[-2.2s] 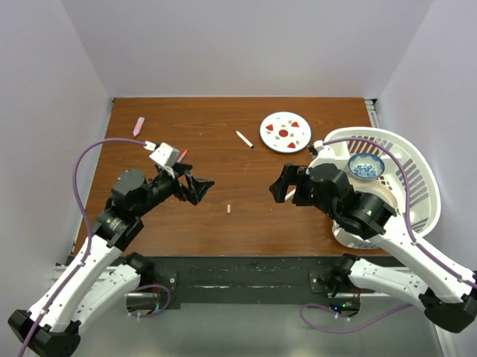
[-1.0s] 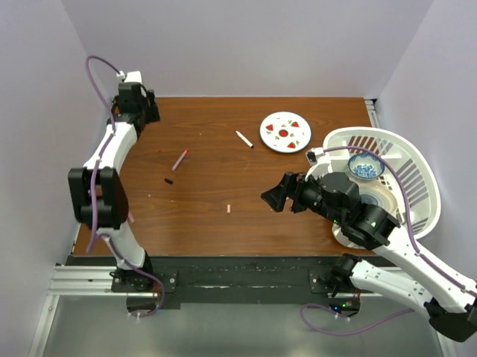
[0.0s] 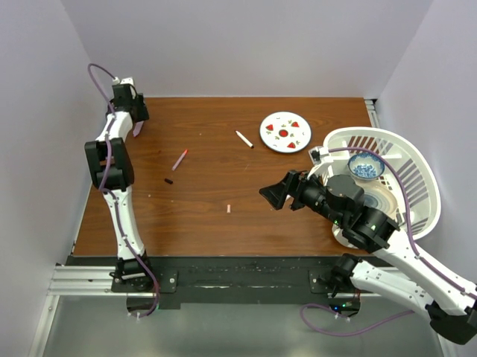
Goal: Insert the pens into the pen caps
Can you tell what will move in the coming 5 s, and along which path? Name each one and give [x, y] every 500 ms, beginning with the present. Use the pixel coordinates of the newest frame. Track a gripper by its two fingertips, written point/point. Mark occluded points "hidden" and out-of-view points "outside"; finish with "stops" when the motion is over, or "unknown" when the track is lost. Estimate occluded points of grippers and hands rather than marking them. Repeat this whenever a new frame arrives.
pink highlighter: [139, 126] [145, 124] [151, 122] [187, 155] [220, 187] [222, 190] [230, 182] [242, 169] [250, 157] [249, 151] [247, 161]
robot's left gripper: [131, 118]/[144, 116] [136, 125]/[144, 123] [146, 122]/[151, 122] [201, 135]/[205, 139] [222, 184]/[223, 191] [225, 188]/[226, 194] [223, 185]/[225, 193] [216, 153]/[232, 165] [234, 156]/[236, 160] [244, 151]/[244, 154] [247, 155]/[247, 155]
robot's right gripper: [261, 190]/[279, 186] [262, 188]/[281, 184] [259, 184]/[278, 180] [259, 170]/[277, 165] [236, 192]/[246, 188] [228, 191]/[236, 190] [227, 189]/[229, 189] [248, 178]/[250, 178] [259, 159]/[261, 158] [256, 158]/[258, 158] [251, 172]/[255, 169]

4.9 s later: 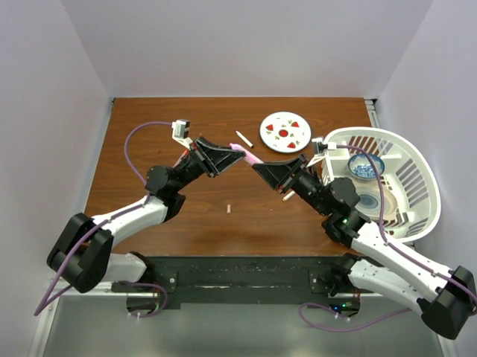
pink highlighter: [247, 155] [248, 177] [248, 187] [252, 183] [258, 178] [259, 175] [257, 173] [258, 172] [269, 172] [286, 171] [294, 170]
robot's left gripper: [245, 151]/[245, 151] [249, 175]/[249, 176] [248, 185]/[248, 186] [235, 162]/[246, 170] [133, 176]/[148, 158] [110, 223]/[117, 204] [111, 225]/[117, 208] [118, 223]/[120, 218] [141, 179]/[145, 177] [189, 196]/[191, 200] [194, 208]/[192, 221]
robot's right gripper: [254, 165]/[255, 164] [253, 190]/[259, 182] [248, 204]/[249, 202] [254, 197]/[255, 196] [258, 194]/[259, 193] [259, 191]/[260, 191] [257, 190]/[258, 189] [257, 189]/[258, 188] [267, 189]/[269, 188] [282, 188]/[284, 187] [289, 187]/[290, 186]

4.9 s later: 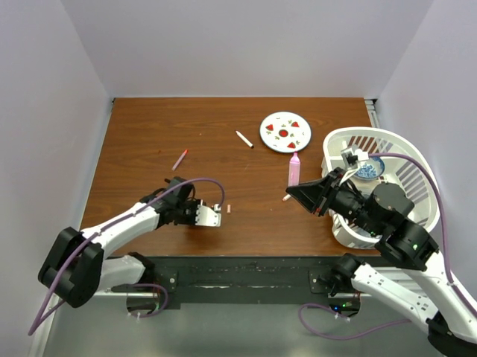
pink highlighter: [294, 170] [300, 169] [303, 170] [303, 174] [303, 178] [291, 184] [254, 199] [237, 202] stops
lilac highlighter cap: hidden [196, 216] [196, 216] [196, 216] [196, 216] [202, 210] [219, 183] [225, 166] [229, 172] [232, 180] [233, 183]
robot's left gripper: [192, 211]/[192, 217] [167, 150]/[189, 168] [170, 175]/[189, 172] [188, 213]/[198, 206] [191, 217]/[200, 212] [198, 213]/[199, 213] [221, 174]/[222, 173] [224, 161]/[224, 161] [229, 169]/[229, 169] [233, 178]/[233, 178] [235, 183]/[235, 184]
robot's right gripper: [288, 187]/[289, 186] [293, 185]/[295, 184] [296, 187]/[297, 186] [295, 191]/[296, 190] [296, 194]/[298, 193] [290, 198]/[291, 197] [250, 218]/[251, 218] [236, 216]/[237, 216] [233, 214]/[234, 213] [235, 214]/[236, 213] [238, 218]/[239, 216]

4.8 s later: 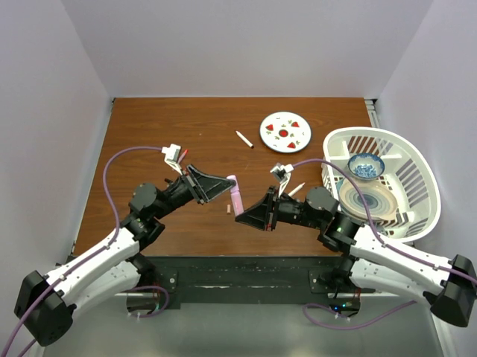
pink highlighter: [236, 200] [238, 197] [238, 198] [238, 200] [234, 199] [233, 191] [230, 188] [223, 201] [217, 212] [227, 210] [232, 209]
lilac highlighter cap: [233, 184] [234, 182] [234, 183] [234, 185] [230, 183] [229, 175] [231, 173] [224, 186] [215, 199] [225, 197] [230, 196]
robot's left gripper: [234, 181]/[235, 182] [236, 185]/[236, 189] [235, 183]/[237, 192] [239, 176]/[241, 182] [238, 180]/[238, 182] [235, 176]/[234, 178] [247, 163]/[249, 164] [222, 185]/[226, 184] [215, 196]/[219, 196] [199, 188]/[218, 184] [183, 175]/[207, 178]
robot's right gripper: [237, 217]/[237, 216] [239, 216]/[239, 215] [239, 217]/[239, 216] [239, 221]/[239, 219] [235, 216]/[235, 215] [231, 209]/[232, 208] [251, 206]/[256, 192] [267, 211]/[280, 199] [271, 208]/[288, 203] [282, 198]/[294, 201] [286, 186]/[297, 192]

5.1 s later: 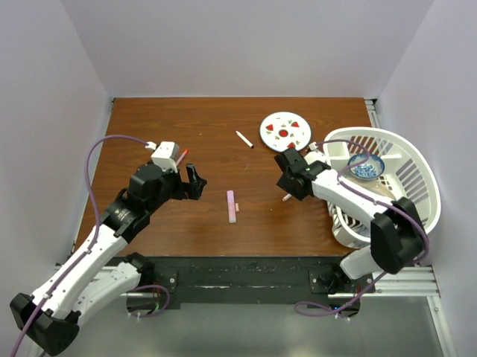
white pen with peach tip: [294, 192] [294, 192] [286, 191] [258, 196] [241, 204] [235, 211] [236, 213] [253, 205] [279, 202] [293, 201] [296, 201]
robot's left gripper: [180, 177]/[205, 180] [175, 175]/[200, 179] [175, 176]/[199, 179] [208, 188]/[225, 186] [231, 194]/[243, 193] [243, 198]/[244, 198] [247, 197]/[248, 198] [233, 188]/[247, 187] [245, 195]/[253, 196] [236, 204]/[243, 204] [235, 204]/[242, 205]
robot's right gripper: [285, 185]/[295, 192] [283, 189]/[291, 194] [285, 194]/[285, 194] [257, 210]/[257, 210] [240, 211]/[240, 211] [234, 218]/[240, 216] [230, 223]/[235, 221] [243, 219]/[244, 219] [272, 216]/[273, 216] [282, 215]/[283, 214] [285, 215]/[286, 215]

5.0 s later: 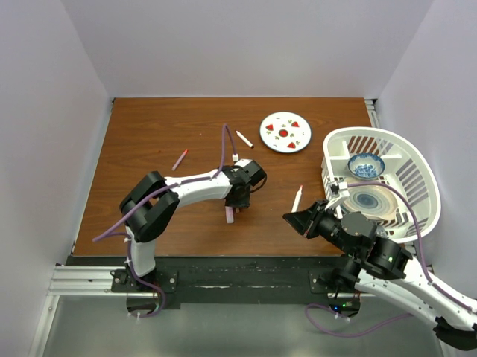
white pen with peach tip: [297, 202] [297, 202] [275, 210] [258, 212] [255, 213] [255, 213] [257, 213] [257, 213] [258, 213] [258, 215] [259, 217]
small peach pen cap: [237, 208] [236, 208] [248, 198] [256, 185] [255, 184] [255, 189] [256, 193] [258, 196] [257, 196] [258, 199] [259, 201]
robot's left gripper: [234, 205]/[241, 205] [235, 206]/[238, 207] [245, 203]/[245, 203] [256, 184]/[256, 184] [254, 181]/[254, 181] [255, 188]/[255, 188] [256, 193]/[256, 193] [259, 197]/[259, 197] [261, 194]/[266, 200] [263, 193]/[265, 196] [263, 199]/[263, 199]
robot's right gripper: [285, 215]/[286, 215] [285, 215]/[286, 215] [266, 225]/[268, 225] [250, 230]/[251, 229] [247, 230]/[248, 229] [248, 230]/[248, 229] [249, 229]/[250, 229] [251, 230]/[252, 229] [249, 230]/[249, 229] [250, 235]/[250, 233] [249, 236]/[249, 234]

